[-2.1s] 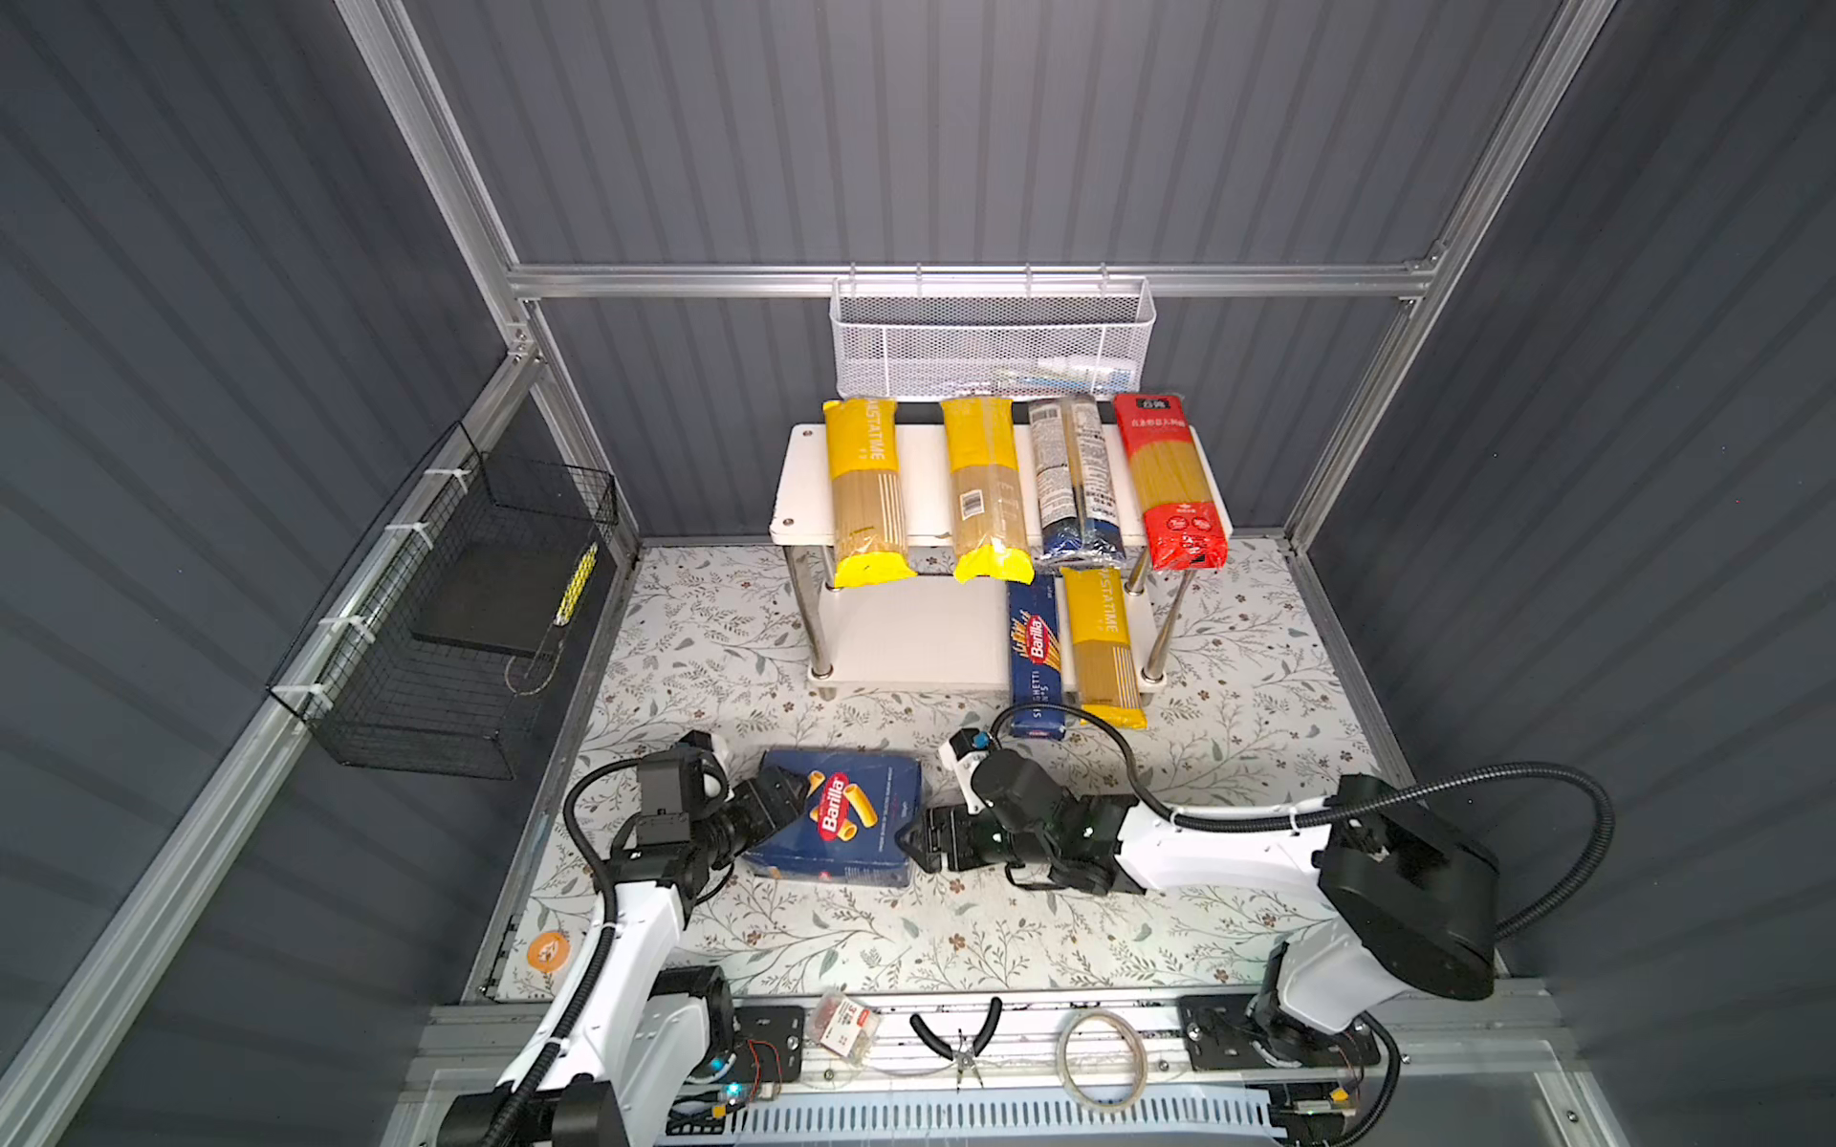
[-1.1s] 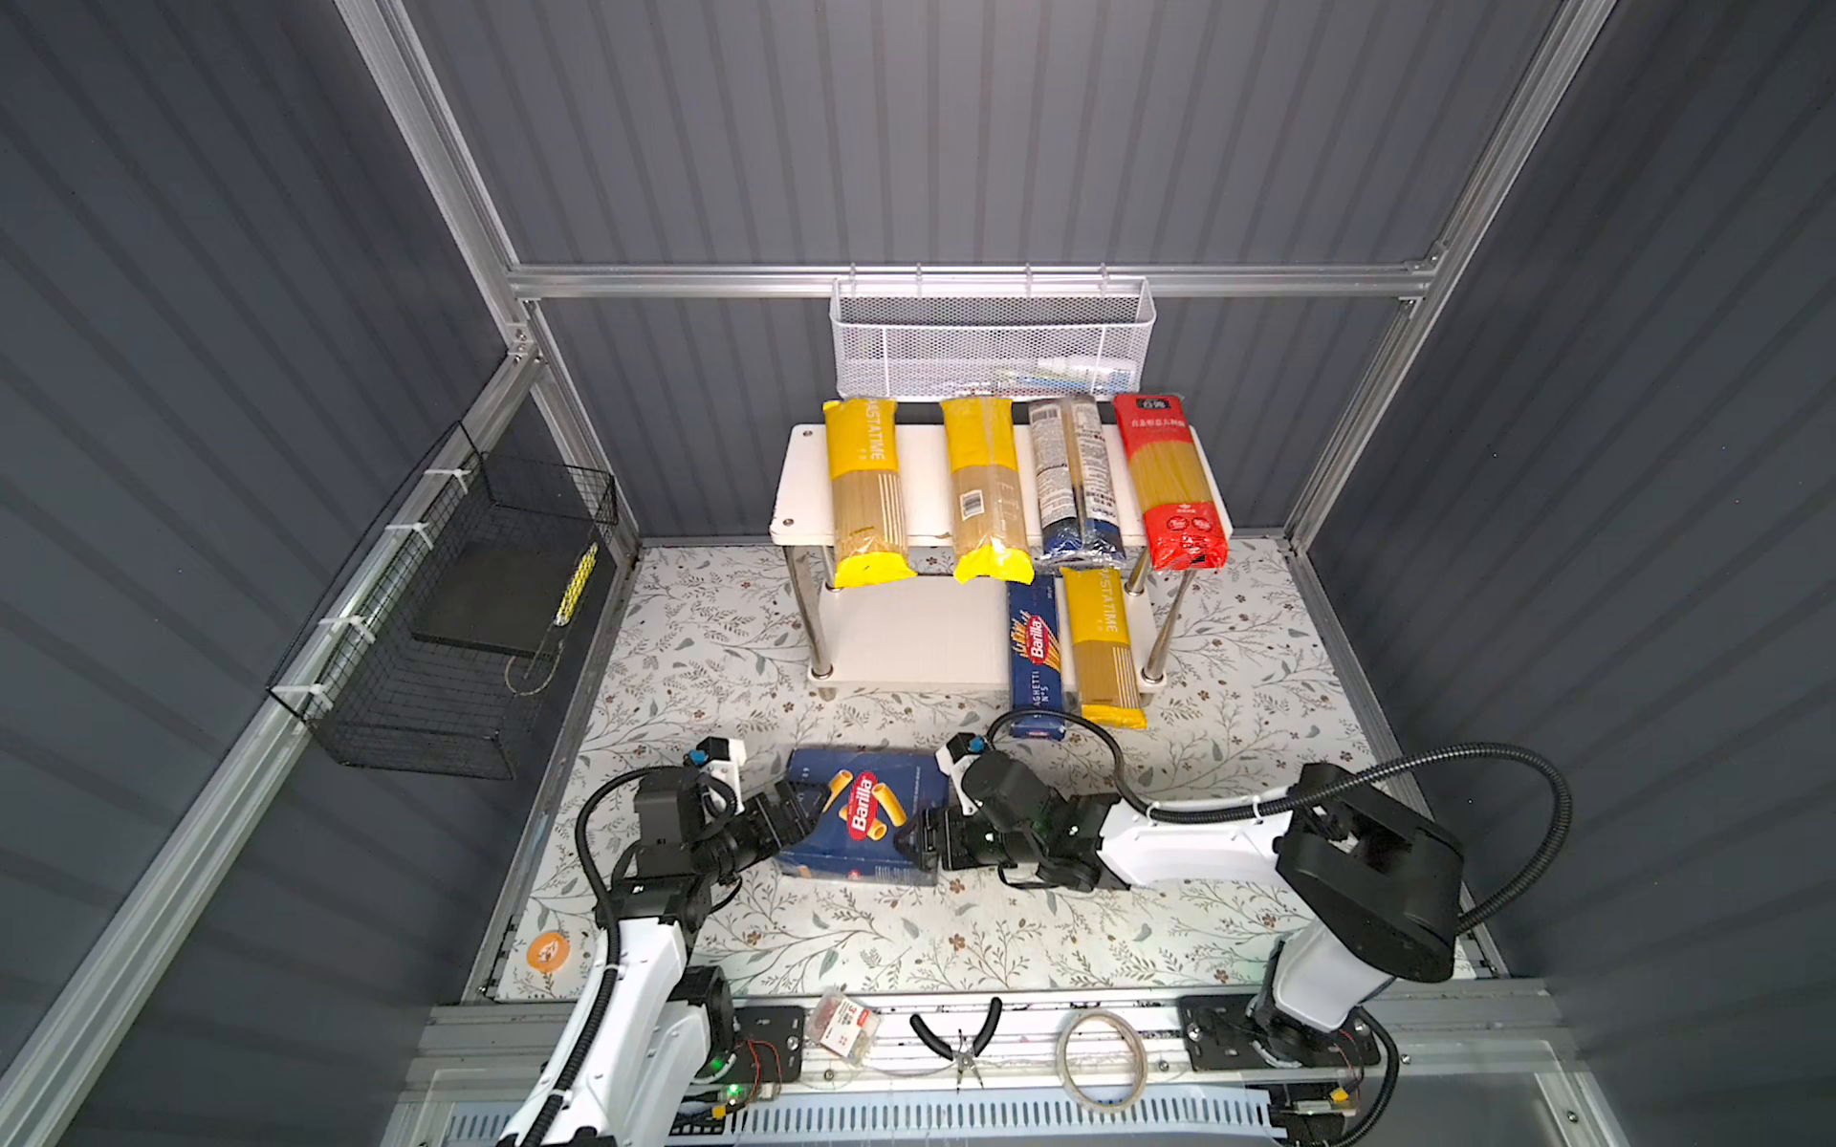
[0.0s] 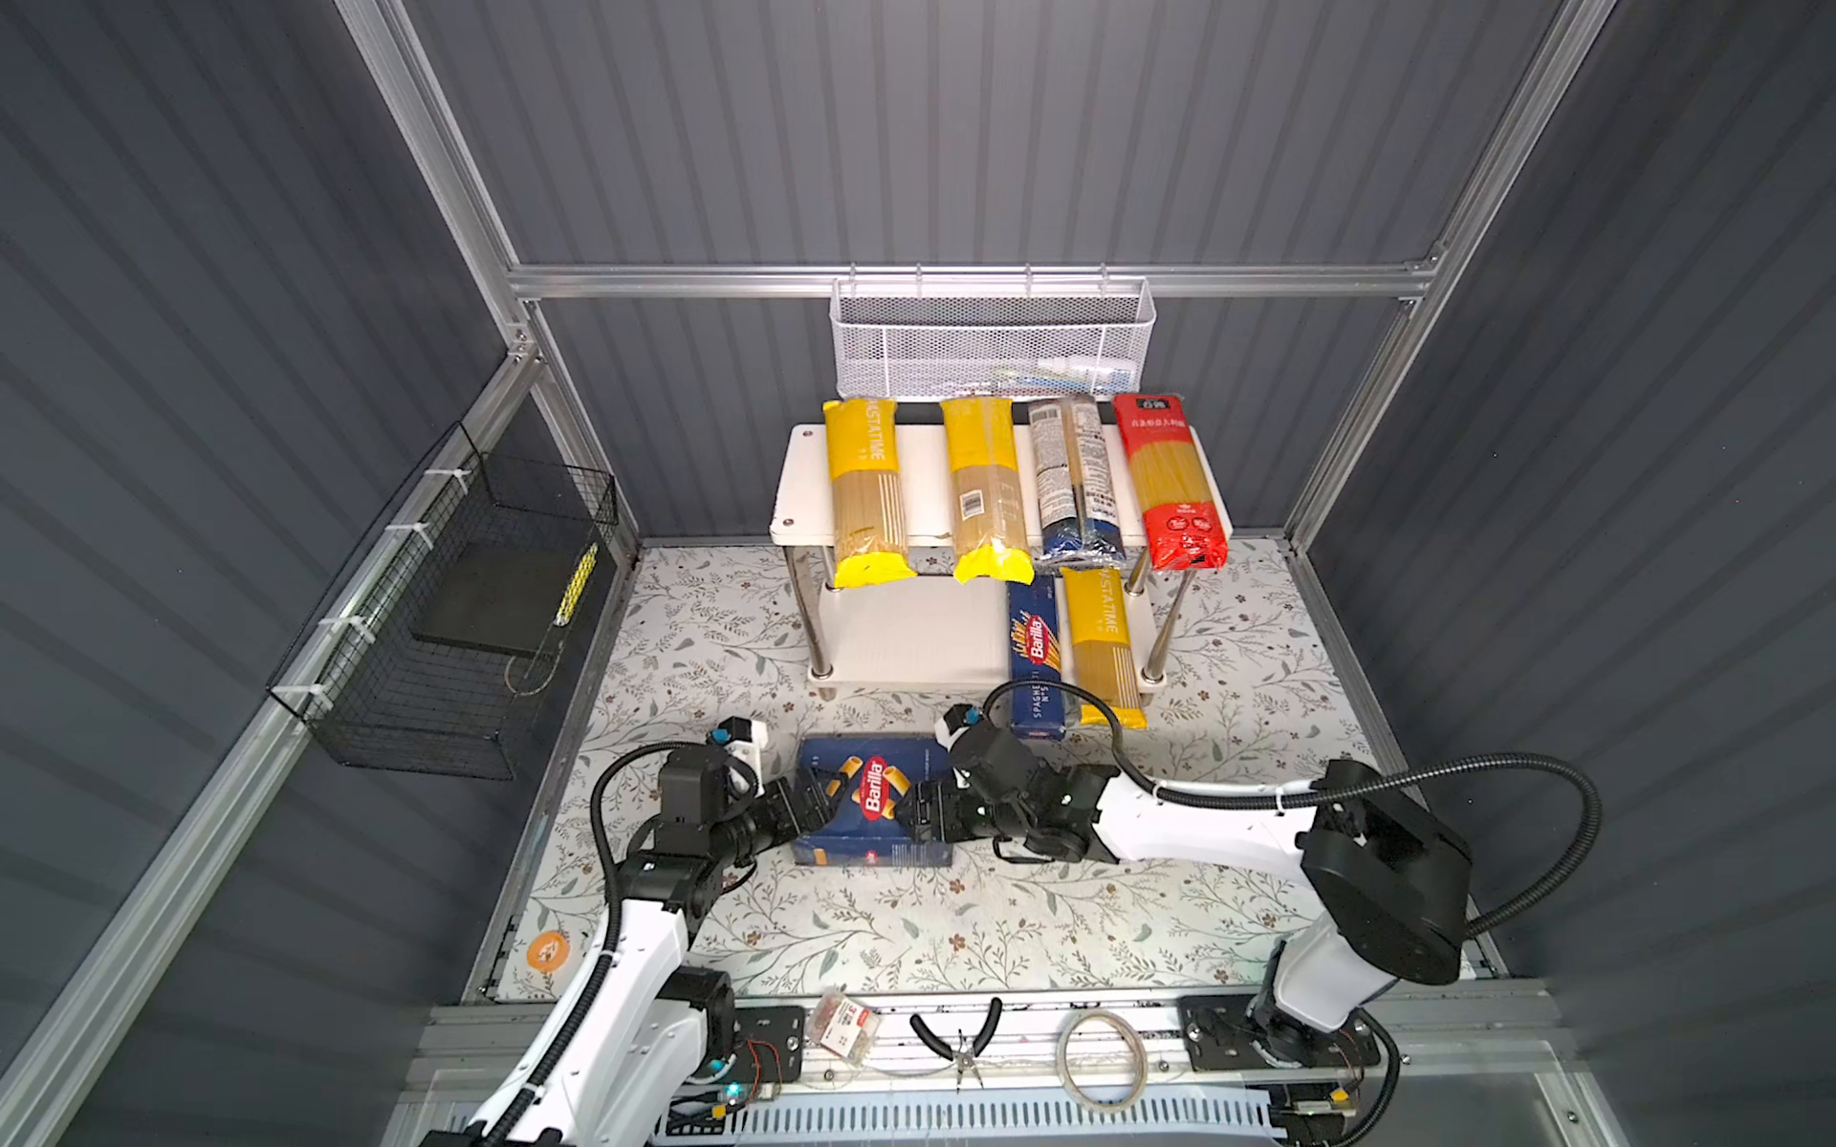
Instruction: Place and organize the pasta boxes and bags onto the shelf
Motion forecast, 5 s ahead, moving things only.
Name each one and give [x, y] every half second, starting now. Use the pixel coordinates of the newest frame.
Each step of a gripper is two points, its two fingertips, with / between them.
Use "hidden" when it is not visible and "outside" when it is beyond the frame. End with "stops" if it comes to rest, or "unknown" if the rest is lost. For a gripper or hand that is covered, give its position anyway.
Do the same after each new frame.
wide blue Barilla pasta box: [872, 797] [872, 797] [872, 799] [872, 798] [872, 795] [874, 788] [885, 774] [888, 752] [897, 727] [908, 701] [917, 682]
left gripper: [829, 794]/[821, 823] [829, 794]/[821, 823] [837, 807]/[829, 833] [841, 812]/[832, 837] [843, 809]/[835, 835] [853, 803]/[848, 829] [871, 793]/[868, 819] [876, 767]/[871, 795] [879, 739]/[873, 767] [883, 709]/[877, 738] [894, 686]/[888, 715]
right gripper: [898, 806]/[912, 834] [898, 800]/[912, 829] [900, 808]/[914, 835] [899, 813]/[913, 839] [897, 809]/[911, 835] [897, 792]/[911, 819] [908, 777]/[922, 806] [911, 763]/[925, 791] [918, 743]/[932, 772] [928, 721]/[939, 749] [935, 698]/[947, 726]

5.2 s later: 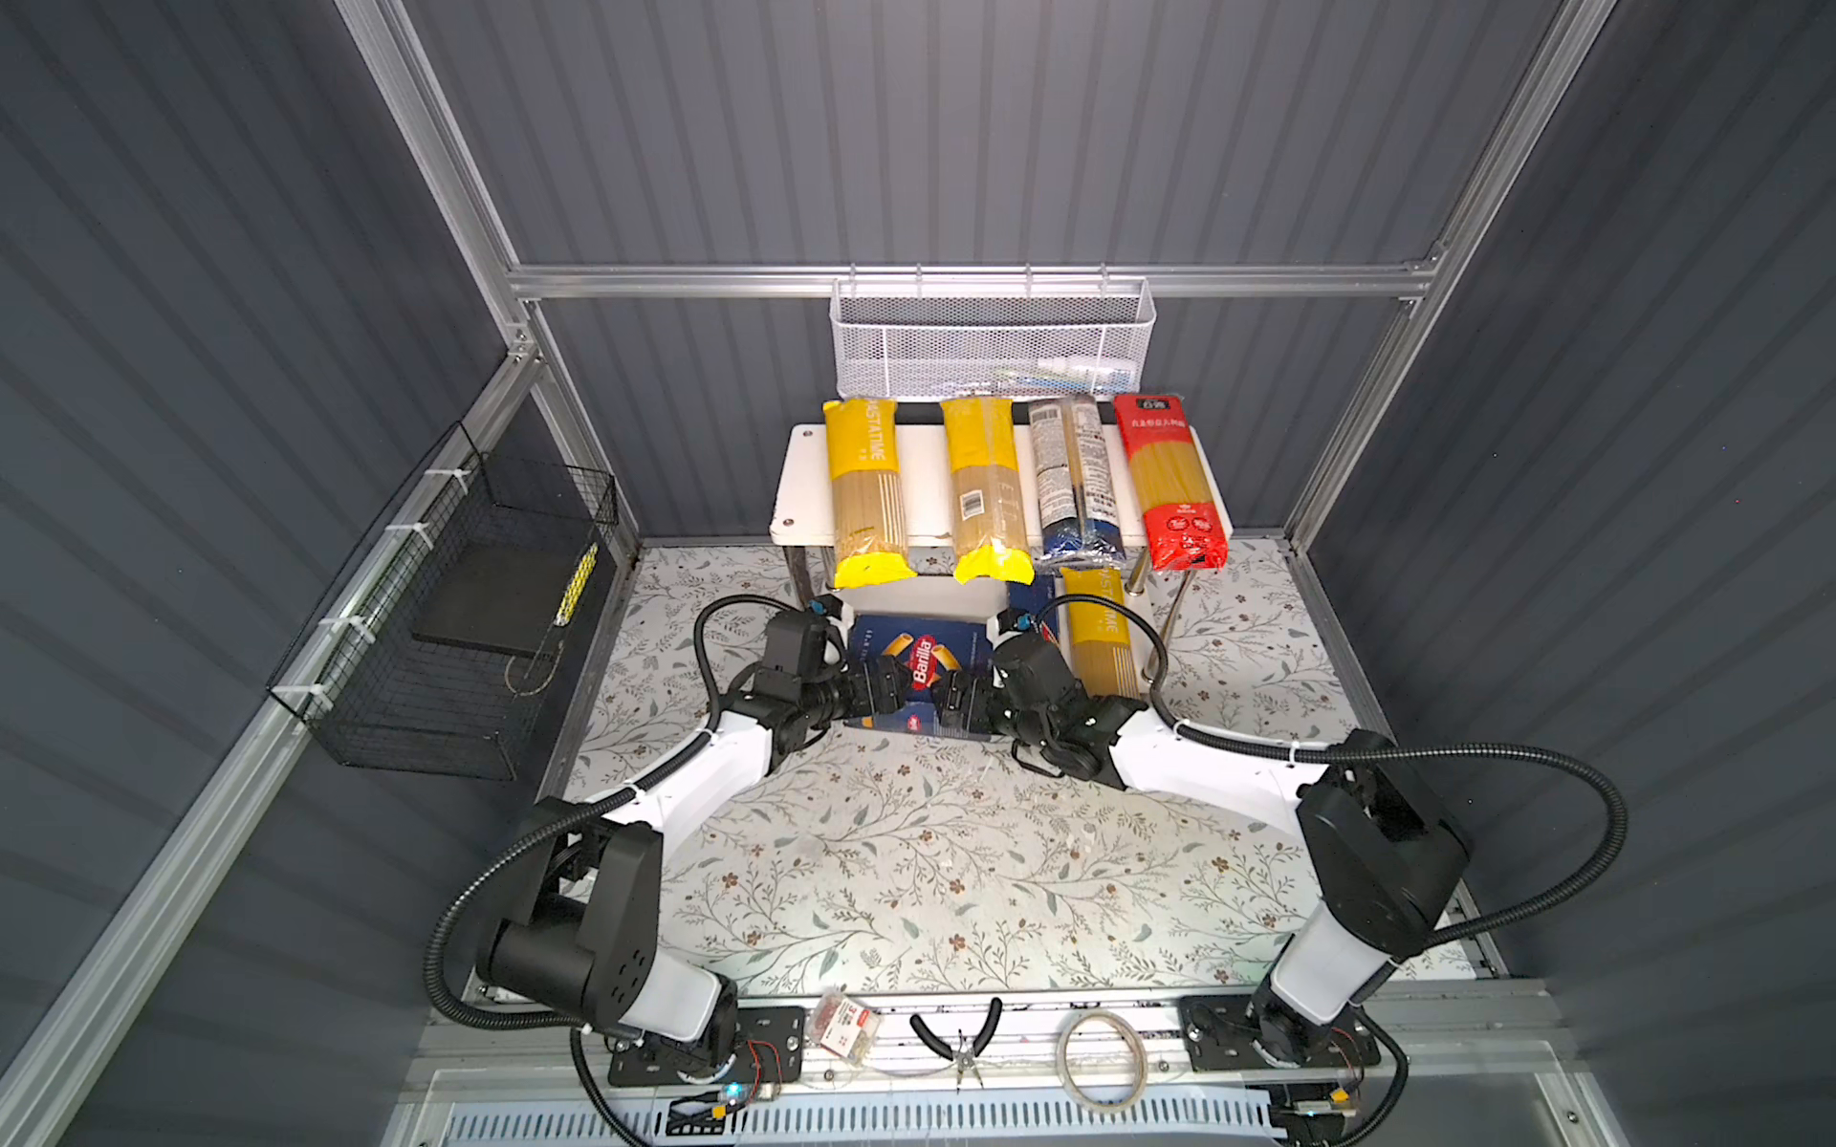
wide blue Barilla pasta box: [921, 674] [921, 664] [924, 655] [927, 651] [927, 651] [924, 651] [921, 651] [918, 651] [918, 651] [920, 643] [923, 635]
left gripper: [898, 677]/[892, 705] [902, 664]/[896, 693] [907, 655]/[901, 683] [909, 652]/[904, 681] [907, 654]/[901, 682] [892, 667]/[887, 698] [875, 685]/[873, 720] [835, 721]/[841, 764] [803, 731]/[812, 777] stops
right gripper: [938, 688]/[950, 717] [934, 676]/[946, 705] [936, 666]/[945, 695] [937, 659]/[947, 688] [935, 654]/[947, 682] [942, 688]/[960, 722] [945, 729]/[970, 769] [872, 739]/[901, 777] [832, 732]/[861, 770] [841, 713]/[864, 752] [847, 706]/[868, 743]

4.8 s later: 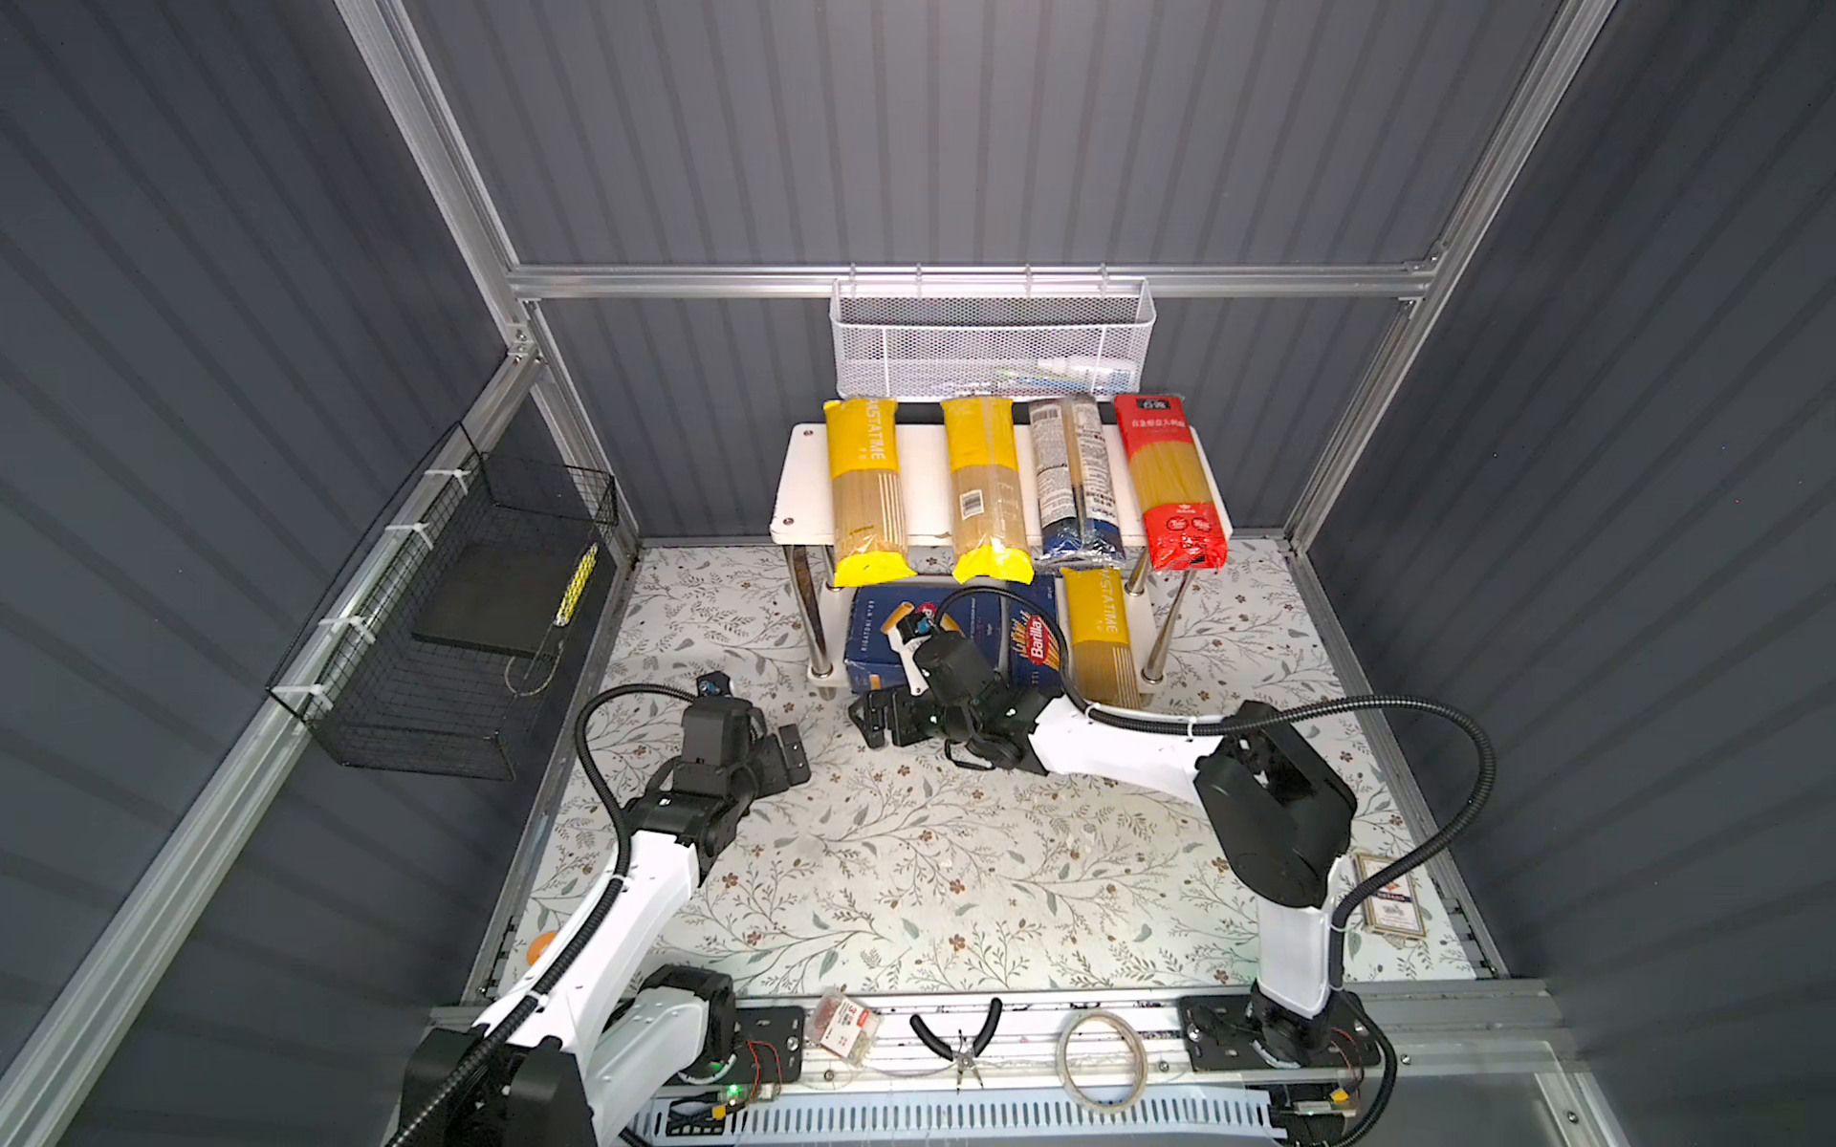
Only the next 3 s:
right gripper: [849, 708]/[869, 746] [843, 703]/[866, 740] [975, 748]/[990, 793] [1157, 737]/[1151, 785] [1207, 722]/[1196, 765] [1210, 698]/[1195, 741] [1208, 682]/[1190, 725]

